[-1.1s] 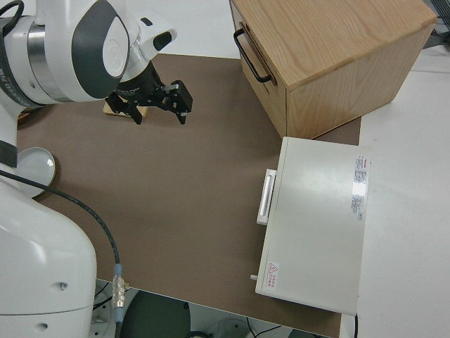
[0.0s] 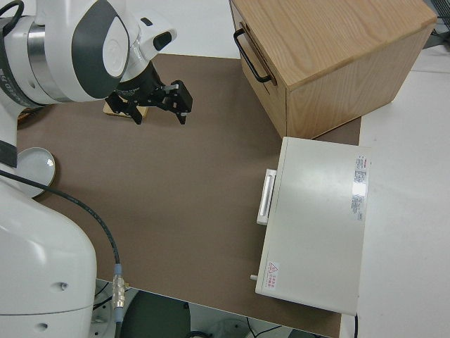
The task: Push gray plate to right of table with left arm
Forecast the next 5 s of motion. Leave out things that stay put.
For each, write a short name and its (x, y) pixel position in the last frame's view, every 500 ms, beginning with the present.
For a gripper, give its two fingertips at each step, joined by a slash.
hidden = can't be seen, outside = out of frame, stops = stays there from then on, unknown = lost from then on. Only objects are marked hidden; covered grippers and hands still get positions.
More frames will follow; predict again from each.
gray plate: (30, 173) (30, 173) (30, 173) (30, 173) (30, 173) (30, 173) (30, 173) (33, 173) (36, 173) (56, 177) (85, 182)
left gripper: outside outside outside outside (13, 171)/(6, 176) (15, 172)/(10, 176) (18, 172)/(14, 176) (19, 172)/(16, 175) (20, 171)/(18, 174) (37, 174)/(35, 178) (65, 180)/(63, 184)

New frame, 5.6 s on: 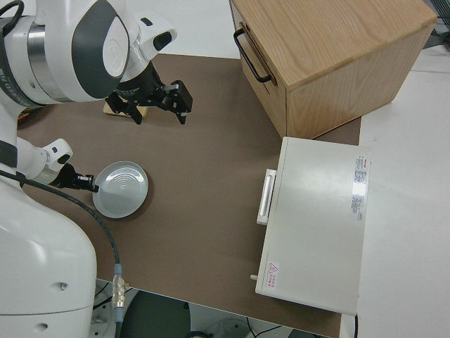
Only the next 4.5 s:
gray plate: (120, 189) (142, 190) (154, 192) (159, 193) (165, 195) stops
left gripper: (98, 188)/(96, 192) (120, 191)/(117, 194) (130, 191)/(124, 194) (136, 189)/(124, 193) (142, 188)/(124, 192) (94, 162)/(71, 164) outside outside outside outside

